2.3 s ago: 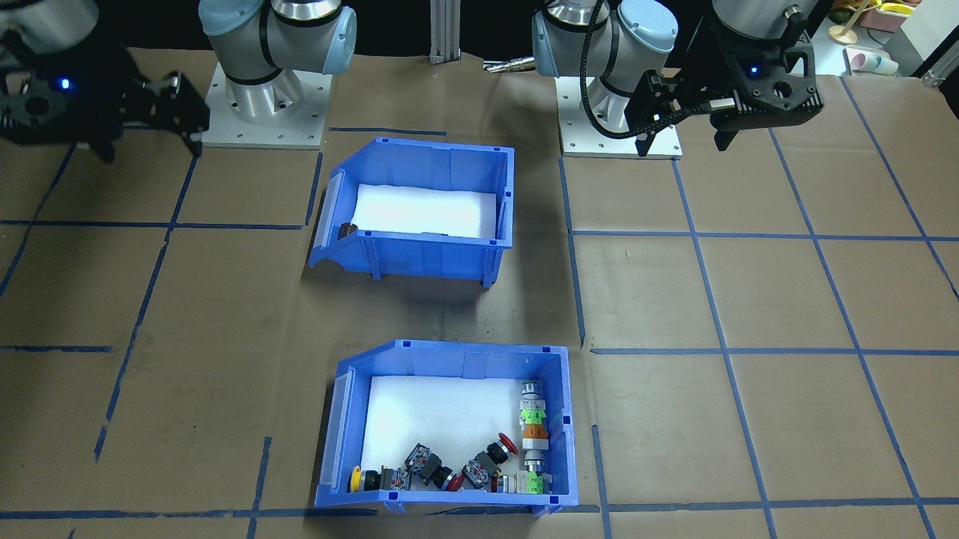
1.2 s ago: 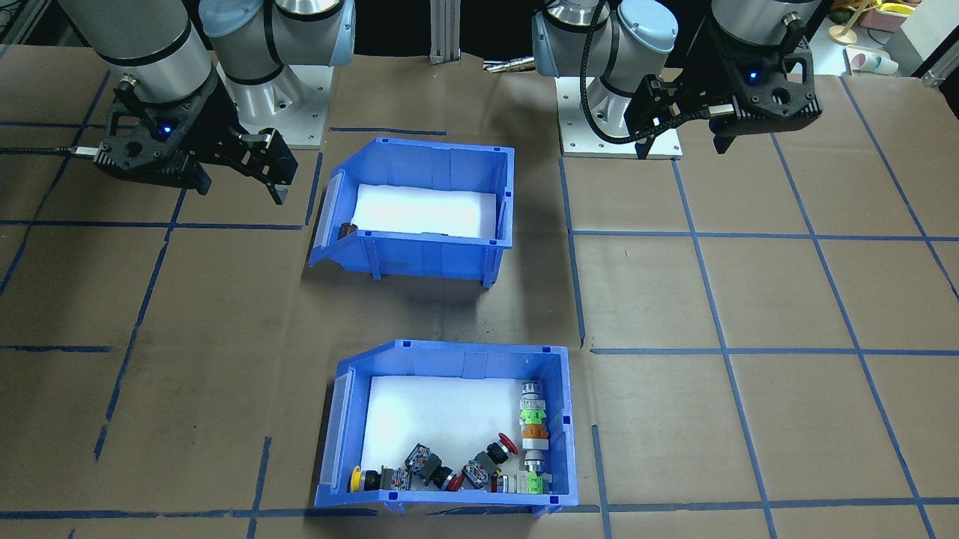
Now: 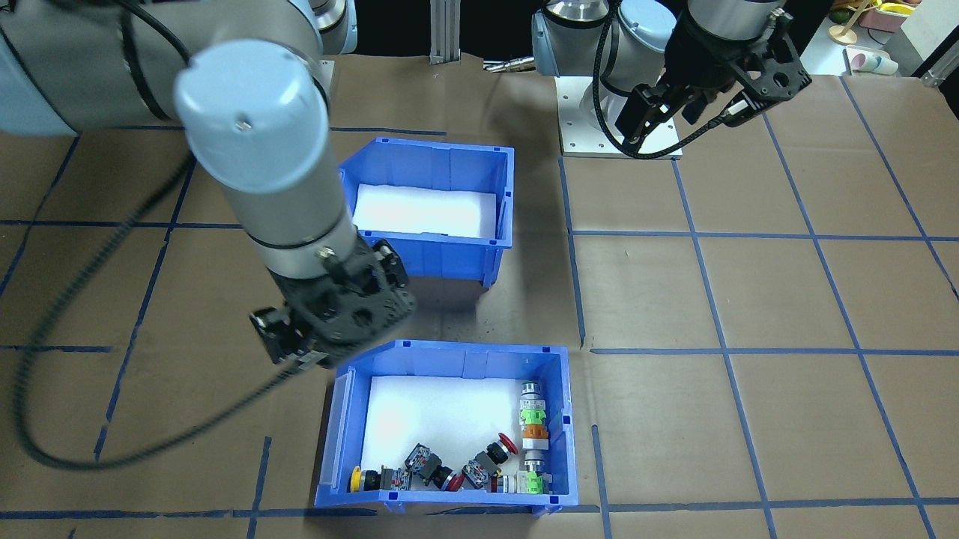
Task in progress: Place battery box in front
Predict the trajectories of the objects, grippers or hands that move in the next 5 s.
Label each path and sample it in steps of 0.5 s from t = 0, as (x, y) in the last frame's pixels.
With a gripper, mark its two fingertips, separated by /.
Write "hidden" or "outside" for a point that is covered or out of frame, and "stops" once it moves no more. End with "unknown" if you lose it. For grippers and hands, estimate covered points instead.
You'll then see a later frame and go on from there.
blue bin with batteries: (415, 211) (415, 211) (415, 211) (415, 211) (415, 211) (414, 213) (413, 215) (412, 217) (419, 229) (425, 271) (429, 327)
blue bin with colourful push buttons: (448, 427) (448, 427) (448, 427) (448, 427) (448, 427) (404, 440) (337, 459) (271, 478) (129, 463) (86, 417) (112, 357)
left gripper: (364, 350)/(318, 359) (426, 380)/(420, 359) (458, 395)/(468, 365) (465, 397)/(471, 375) (471, 399)/(474, 386) (424, 409)/(426, 399) (350, 424)/(353, 413) (275, 438)/(280, 427) (111, 414)/(115, 403) (57, 364)/(62, 354) (84, 305)/(88, 296)
right gripper: (631, 151)/(700, 132) (581, 165)/(628, 146) (540, 171)/(572, 155) (507, 172)/(528, 158) (474, 173)/(484, 162) (458, 177)/(463, 167) (451, 181)/(455, 173) (444, 186)/(447, 178) (441, 188)/(444, 181) (446, 221)/(449, 213) (454, 273)/(457, 265)

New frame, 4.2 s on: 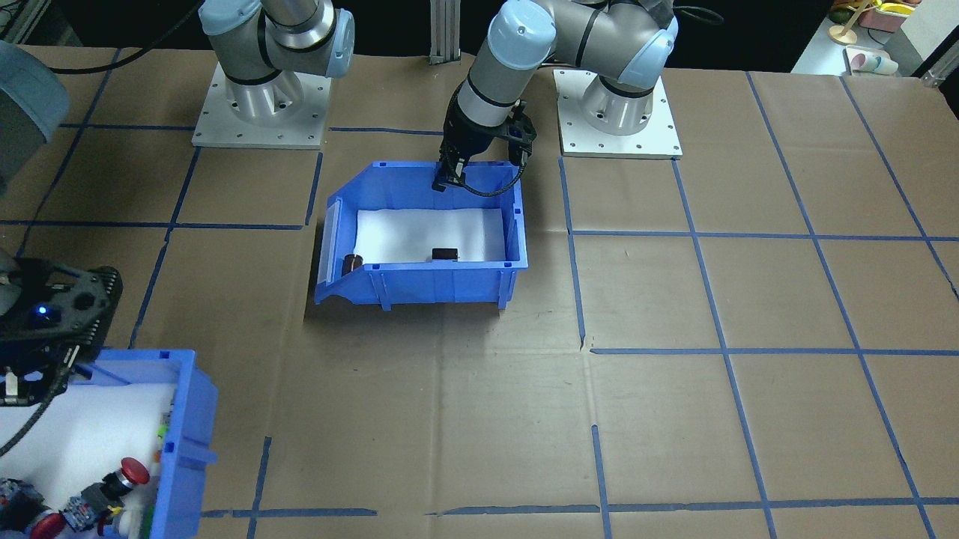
blue bin with batteries: (423, 235) (427, 292) (431, 348) (434, 400) (426, 414) (420, 427) stops
blue bin with colourful push buttons: (69, 454) (95, 395) (122, 335) (147, 281) (159, 266) (177, 251) (245, 244) (313, 236) (369, 231) (380, 233) (390, 235)
left gripper: (40, 401)/(45, 391) (67, 342)/(71, 333) (94, 283)/(98, 275) (120, 229)/(123, 222) (133, 217)/(136, 209) (153, 204)/(156, 197) (235, 196)/(237, 189) (317, 188)/(318, 180) (384, 182)/(384, 175) (393, 187)/(393, 180) (403, 193)/(403, 185)
right gripper: (441, 189)/(444, 181) (449, 241)/(452, 233) (457, 292)/(460, 284) (464, 340)/(467, 331) (455, 358)/(458, 349) (454, 368)/(459, 359) (513, 307)/(542, 294) (573, 245)/(626, 230) (623, 193)/(695, 177) (633, 179)/(708, 173) (643, 165)/(721, 169)

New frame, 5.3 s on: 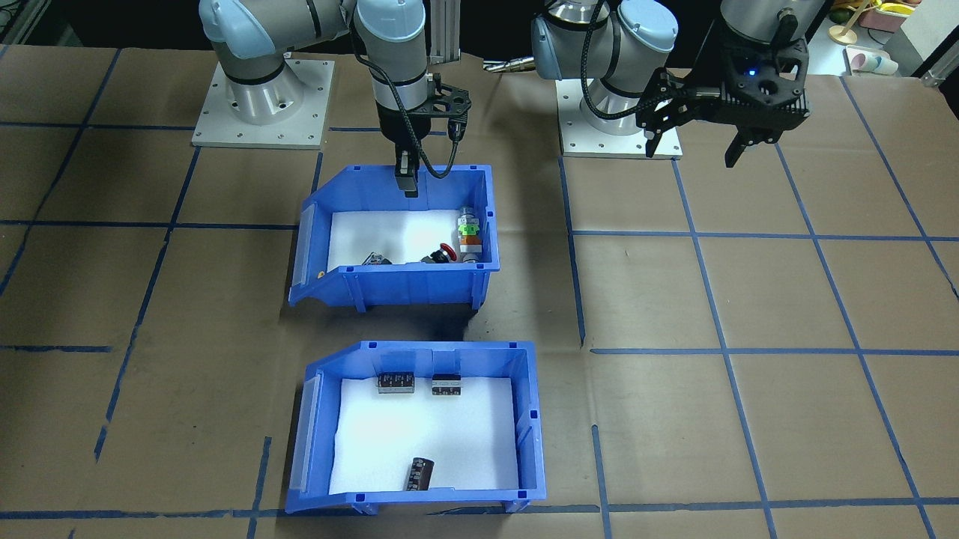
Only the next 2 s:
left gripper: (409, 196)/(409, 189) (367, 181)/(339, 183) (324, 166)/(269, 177) (284, 156)/(204, 173) (261, 182)/(180, 180)
right gripper: (650, 156)/(730, 166) (641, 151)/(720, 160) (632, 146)/(711, 155) (623, 142)/(703, 150) (623, 145)/(702, 151)

